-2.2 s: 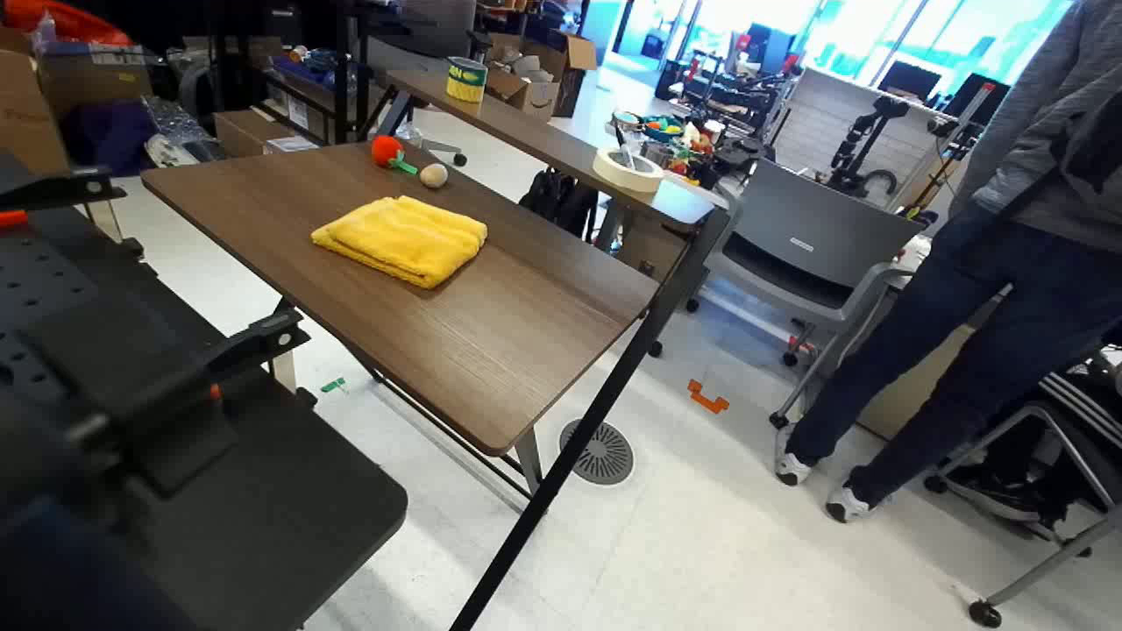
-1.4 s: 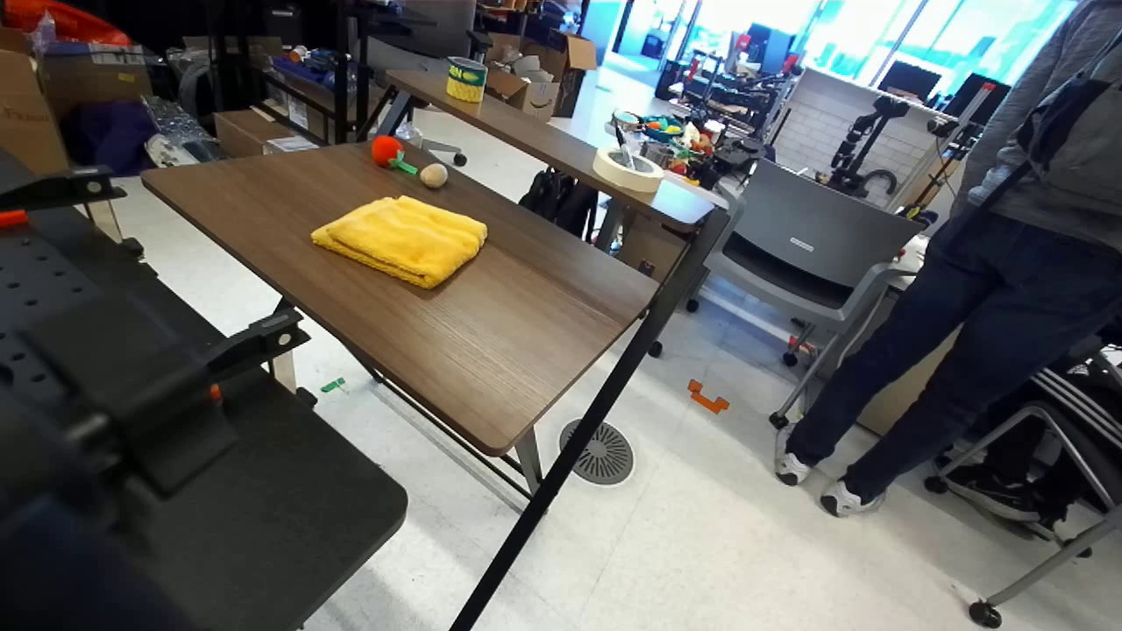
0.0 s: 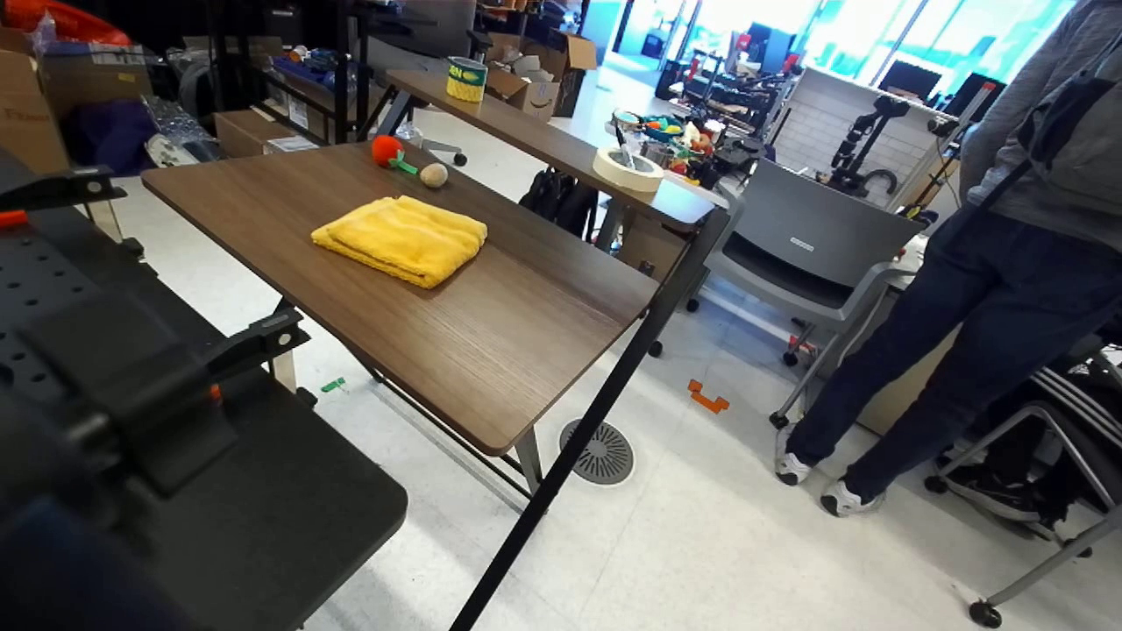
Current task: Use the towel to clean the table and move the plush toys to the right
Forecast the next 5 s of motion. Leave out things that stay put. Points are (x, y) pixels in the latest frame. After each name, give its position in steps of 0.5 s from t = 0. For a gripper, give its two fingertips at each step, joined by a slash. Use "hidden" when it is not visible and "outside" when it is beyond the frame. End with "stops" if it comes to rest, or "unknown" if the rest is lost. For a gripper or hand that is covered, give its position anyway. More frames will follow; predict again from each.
yellow folded towel: (400, 240) (400, 240) (400, 240) (400, 240) (400, 240) (400, 240) (400, 240) (400, 240) (408, 238) (421, 240) (501, 284)
gripper: outside (455, 70)/(434, 49) (451, 185)/(432, 160) (435, 201)/(399, 178) (392, 182)/(345, 165) (399, 180)/(353, 161) (404, 227)/(371, 196) (416, 253)/(386, 219) (424, 250)/(398, 219) (435, 265)/(415, 235) (500, 323)/(494, 284)

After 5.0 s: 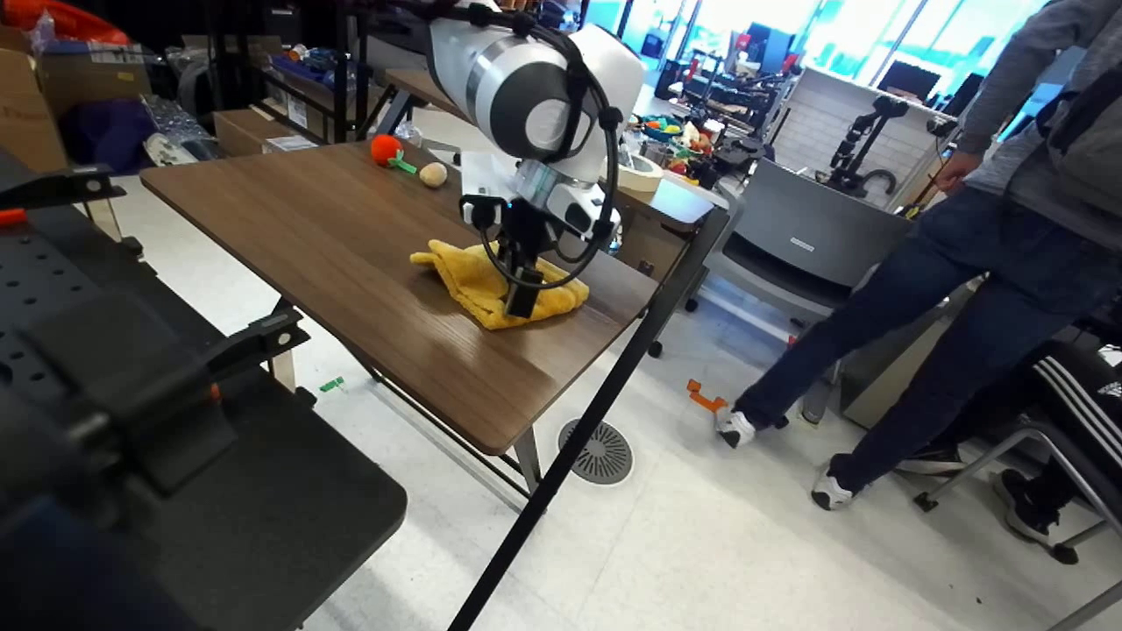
yellow folded towel: (501, 284) (501, 281) (552, 282) (544, 266) (490, 245) (480, 253) (490, 269) (484, 280) (479, 269) (486, 243) (536, 261)
gripper: (500, 323)/(494, 284) (501, 318)/(494, 280) (545, 316)/(549, 285) (544, 305)/(552, 277) (478, 260)/(475, 237) (498, 261)/(489, 237) (514, 285)/(483, 262) (519, 296)/(473, 274) (506, 297)/(465, 270) (502, 268)/(471, 241) (561, 295)/(539, 269)

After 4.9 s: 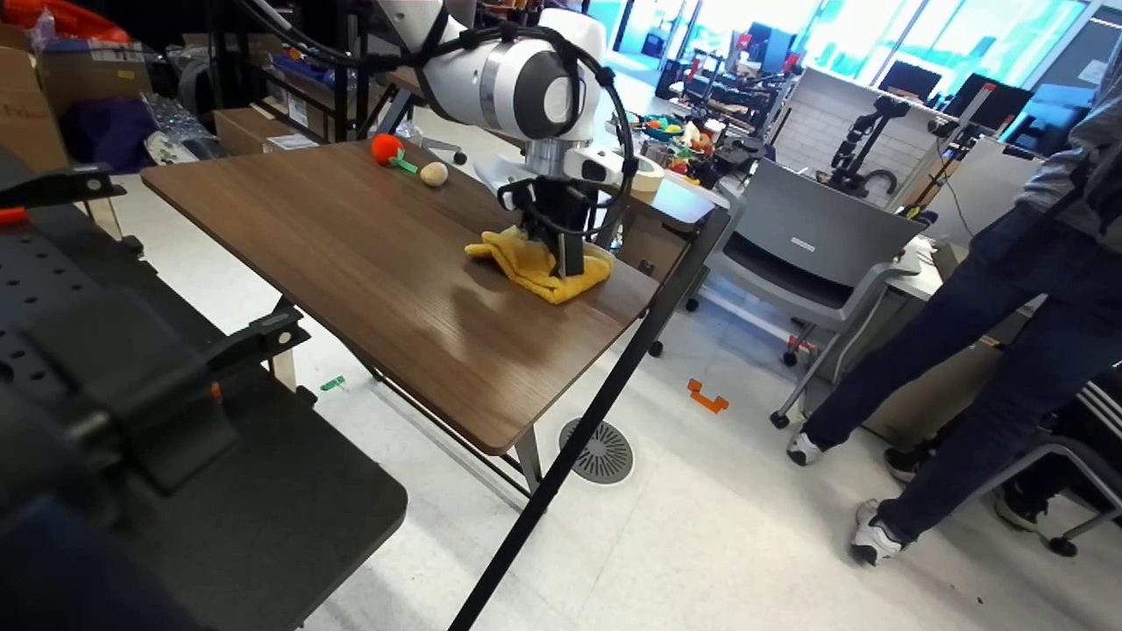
yellow folded towel: (542, 263) (502, 246) (467, 243) (440, 261) (463, 315) (444, 315) (433, 310) (433, 309) (458, 295) (483, 282) (507, 287)
gripper: (557, 292)/(534, 266) (543, 285)/(513, 259) (472, 262)/(432, 241) (466, 289)/(425, 267) (481, 349)/(448, 315) (476, 357)/(435, 322) (436, 305)/(380, 291) (475, 332)/(425, 312) (531, 370)/(492, 337) (527, 319)/(492, 292) (524, 305)/(491, 282)

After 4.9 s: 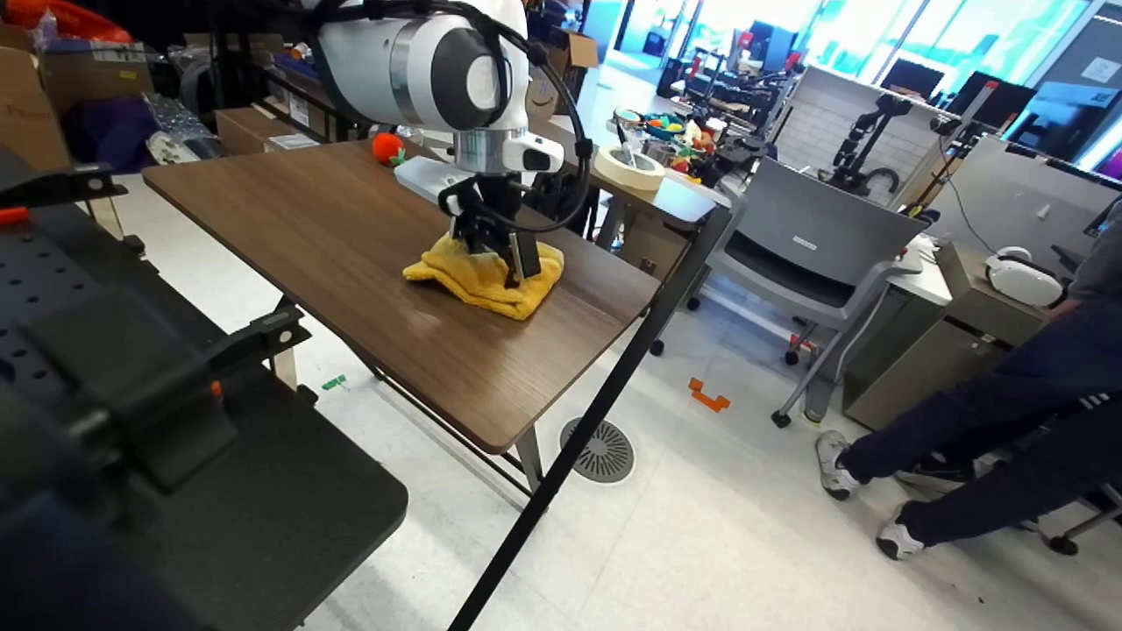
yellow folded towel: (487, 275) (537, 306) (513, 294) (418, 244) (296, 217) (330, 210) (415, 261) (503, 321) (441, 296) (334, 240) (278, 216)
gripper: (513, 298)/(478, 276) (581, 347)/(551, 321) (547, 309)/(511, 292) (454, 252)/(409, 248) (337, 220)/(280, 226) (353, 197)/(300, 209) (477, 264)/(427, 263) (546, 340)/(486, 329) (486, 300)/(421, 302) (380, 233)/(316, 254) (307, 194)/(241, 215)

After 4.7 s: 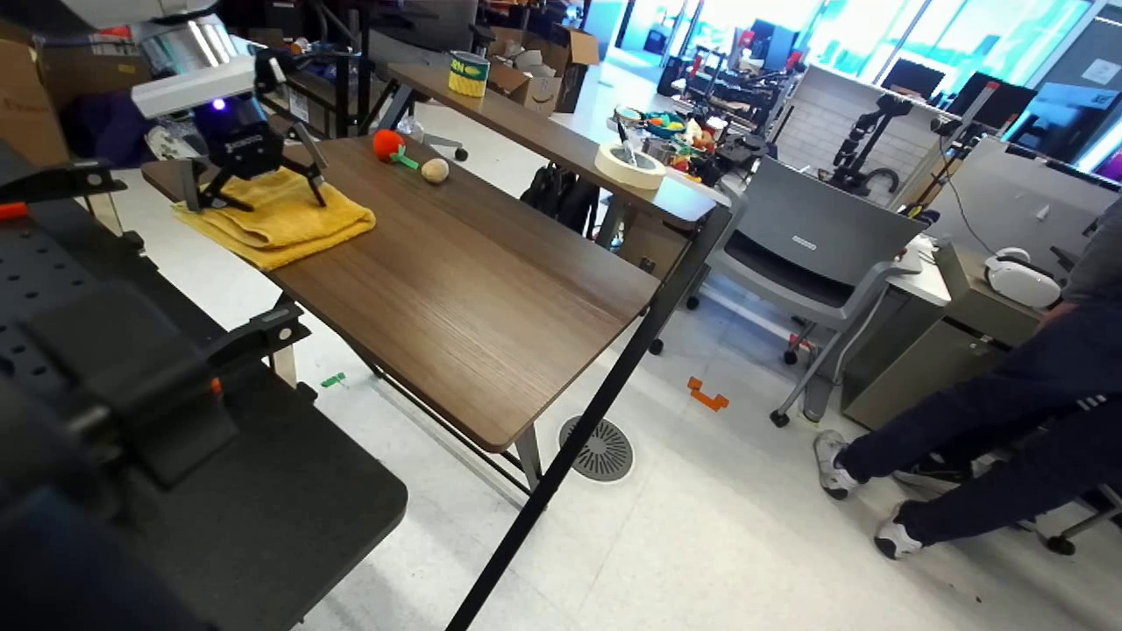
gripper: (320, 206)/(256, 231) (348, 183)/(280, 198) (425, 206)/(349, 206) (424, 197)/(349, 193) (422, 190)/(352, 165) (406, 148)/(343, 110) (411, 149)/(348, 112) (421, 87)/(365, 47) (430, 103)/(387, 60) (431, 120)/(391, 76) (390, 133)/(348, 98)

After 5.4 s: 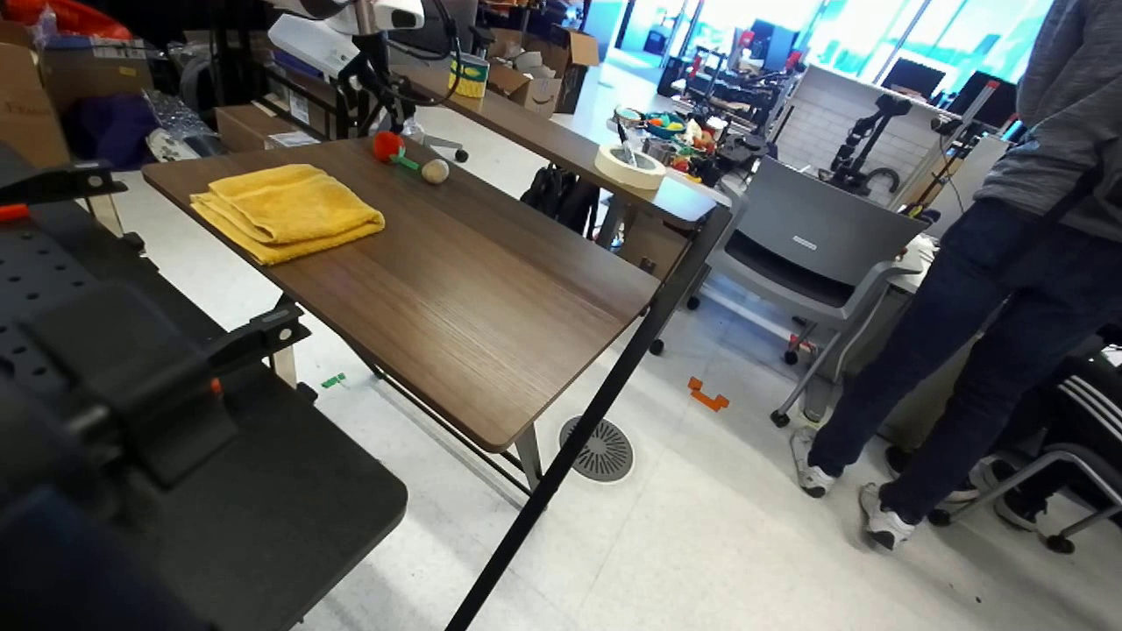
red plush toy with green leaves: (391, 153) (391, 153) (386, 145) (382, 134) (377, 131) (377, 131) (377, 131) (377, 132) (382, 135) (409, 134) (441, 134)
gripper: (397, 131)/(355, 109) (395, 162)/(358, 144) (385, 153)/(372, 146) (363, 139)/(363, 138) (363, 118)/(357, 114) (410, 121)/(381, 103) (417, 137)/(379, 109) (396, 134)/(359, 104) (397, 144)/(381, 127) (393, 132)/(392, 130) (414, 115)/(412, 113)

